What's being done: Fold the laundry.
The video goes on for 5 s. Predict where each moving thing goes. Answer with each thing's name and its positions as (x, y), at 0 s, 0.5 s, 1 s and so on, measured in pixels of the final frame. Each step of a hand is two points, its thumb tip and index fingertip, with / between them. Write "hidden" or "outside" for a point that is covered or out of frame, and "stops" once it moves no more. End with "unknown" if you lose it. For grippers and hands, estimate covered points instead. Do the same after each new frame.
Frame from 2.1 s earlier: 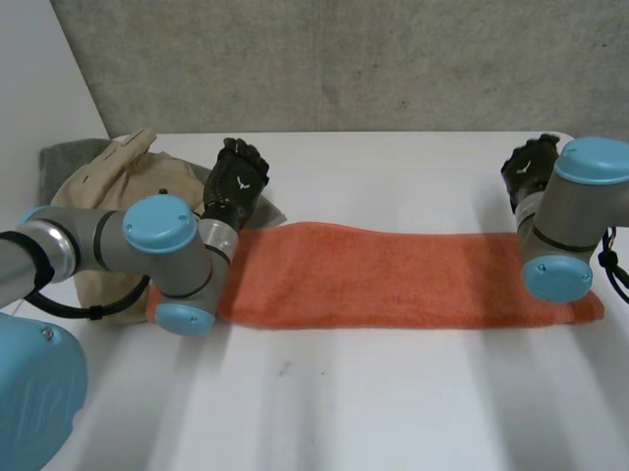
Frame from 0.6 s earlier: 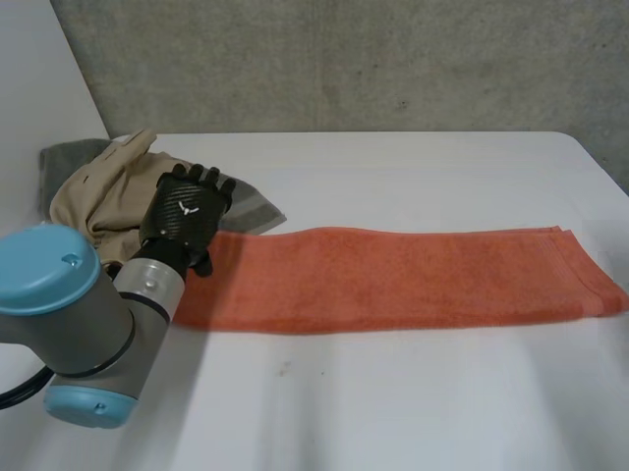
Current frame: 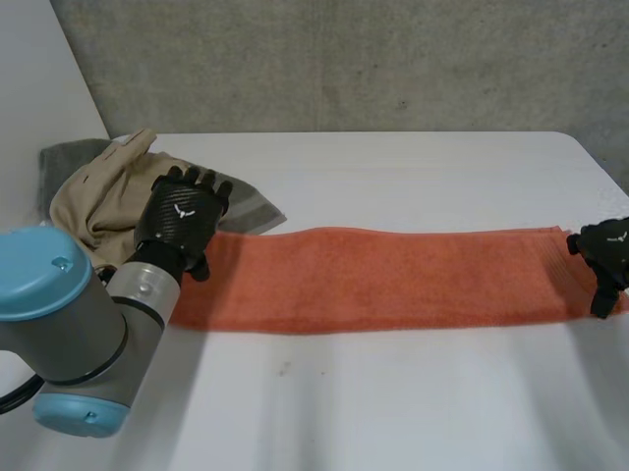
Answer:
orange towel: (387, 280) (387, 280) (474, 289) (434, 280) (400, 288) (397, 287) (356, 276) (343, 290) (343, 290) (343, 290) (338, 290)
left robot hand: (200, 276) (201, 280) (201, 279) (194, 265) (251, 247) (307, 292) (238, 282) (297, 274) (302, 316) (312, 280) (324, 256)
right robot hand: (599, 313)/(571, 245) (594, 315)/(573, 254) outside (439, 216)/(405, 179) (417, 279)/(380, 201) (482, 326)/(459, 283) (351, 288)/(318, 232) (388, 297)/(367, 211) (390, 322)/(371, 241) (403, 345)/(393, 264) (393, 345)/(388, 272)

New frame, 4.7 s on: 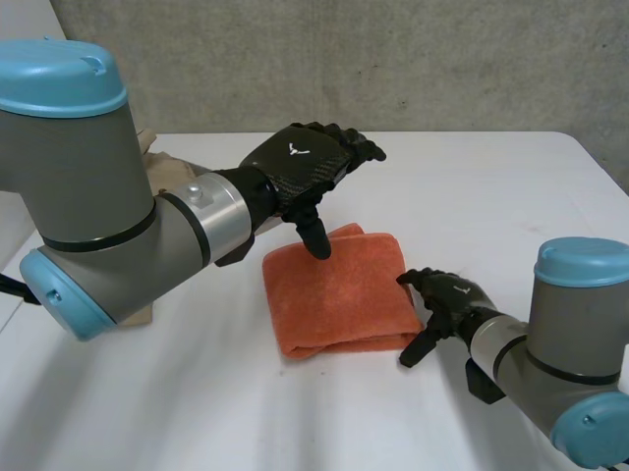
orange towel: (343, 290) (334, 289) (345, 274) (543, 198) (582, 207) (605, 213) stops
khaki shorts: (131, 222) (131, 222) (131, 222) (131, 222) (131, 222) (131, 222) (131, 222) (150, 214) (284, 273) (340, 309) (339, 318)
left robot hand: (322, 254) (325, 257) (322, 259) (326, 260) (328, 267) (276, 259) (143, 226) (160, 179) (328, 265) (261, 294) (222, 314)
right robot hand: (406, 361)/(399, 281) (384, 335)/(380, 266) (392, 273)/(387, 233) (580, 191)/(597, 163) outside outside (407, 318)/(369, 242) (436, 294)/(401, 214) (484, 253)/(455, 166) (489, 267)/(446, 184) (473, 333)/(434, 285)

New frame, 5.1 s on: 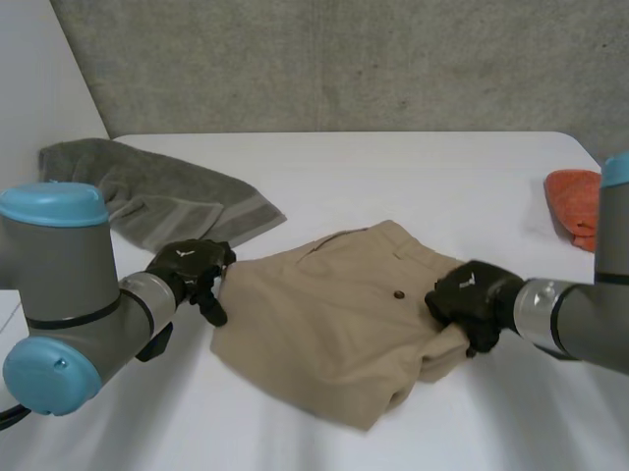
khaki shorts: (339, 320) (346, 292) (354, 264) (356, 216) (342, 148) (359, 286) (388, 301) (385, 248) (383, 251) (384, 254) (400, 251)
left robot hand: (220, 321) (225, 259) (229, 197) (232, 139) (229, 162) (239, 373) (264, 328) (312, 207) (296, 252) (278, 282) (254, 256)
right robot hand: (470, 348)/(432, 308) (449, 274)/(418, 234) (428, 200)/(404, 160) (419, 130)/(399, 86) (457, 145)/(428, 91) (482, 381)/(431, 335) (503, 351)/(454, 305) (468, 234)/(453, 203) (486, 268)/(476, 237) (482, 293)/(472, 260) (388, 274)/(358, 242)

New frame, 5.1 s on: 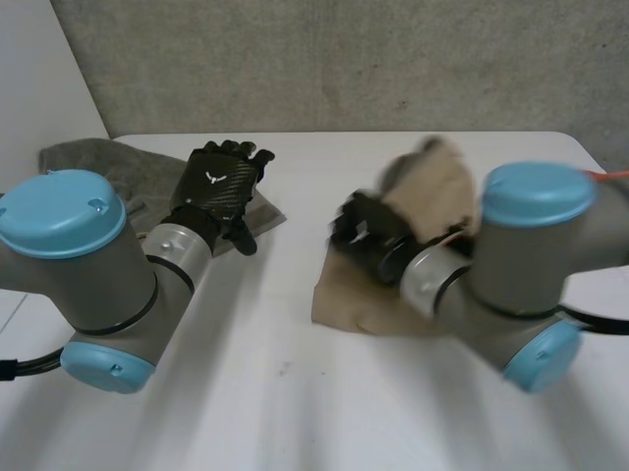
khaki shorts: (403, 250) (387, 275) (387, 282) (387, 282) (387, 279) (391, 262) (473, 184) (573, 167) (605, 190) (607, 195) (607, 197)
left robot hand: (250, 250) (327, 225) (353, 313) (349, 271) (344, 265) (340, 275) (334, 273) (335, 277) (308, 247) (258, 188) (151, 207)
right robot hand: (370, 271)/(335, 238) (403, 250)/(384, 164) (434, 309)/(413, 240) (435, 330)/(406, 245) (426, 336)/(396, 255) (416, 298)/(391, 239) (497, 180)/(478, 136) outside outside (506, 164)/(492, 76) (457, 268)/(426, 183)

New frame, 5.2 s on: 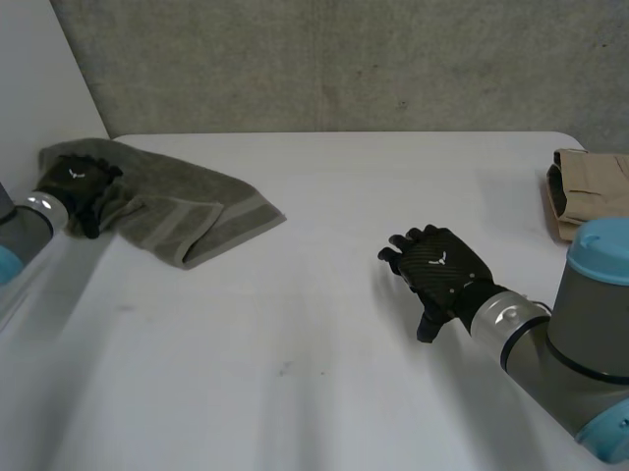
gray towel: (152, 199) (152, 199) (152, 199) (152, 199) (214, 233) (277, 266) (326, 293) (326, 293) (328, 274) (331, 260) (341, 253)
left robot hand: (92, 235) (138, 184) (155, 223) (173, 262) (219, 262) (264, 261) (285, 263) (206, 273) (146, 226) (177, 198) (220, 249)
right robot hand: (425, 338)/(381, 255) (442, 340)/(402, 256) (451, 340)/(412, 256) (459, 339)/(422, 255) (479, 325)/(443, 241) (500, 310)/(464, 226) (508, 300)/(474, 221) (466, 305)/(436, 252) (457, 254)/(427, 212) (460, 228)/(430, 182) (446, 213)/(416, 166)

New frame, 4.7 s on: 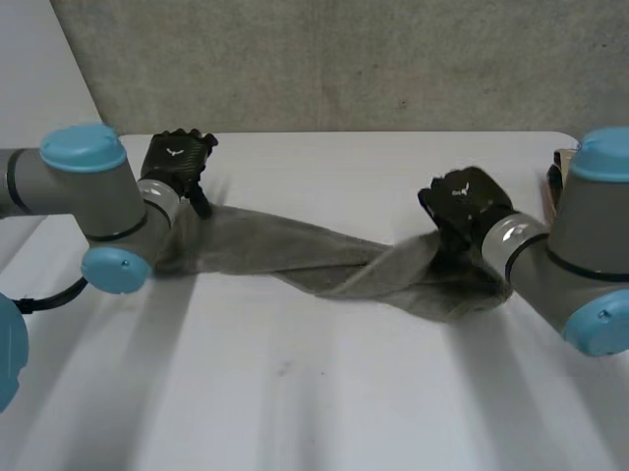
gray towel: (332, 264) (347, 246) (357, 238) (352, 265) (339, 315) (325, 223) (329, 256) (332, 279) stops
left robot hand: (206, 215) (229, 271) (251, 288) (253, 257) (229, 243) (226, 214) (241, 268) (226, 318) (214, 327) stops
right robot hand: (451, 246)/(424, 201) (442, 190)/(411, 143) (431, 164)/(395, 112) (425, 205)/(386, 154) (429, 285)/(391, 245) (442, 275)/(401, 228) (434, 326)/(395, 278) (456, 367)/(421, 301) (468, 375)/(438, 305) (470, 349)/(442, 295) (472, 332)/(443, 287)

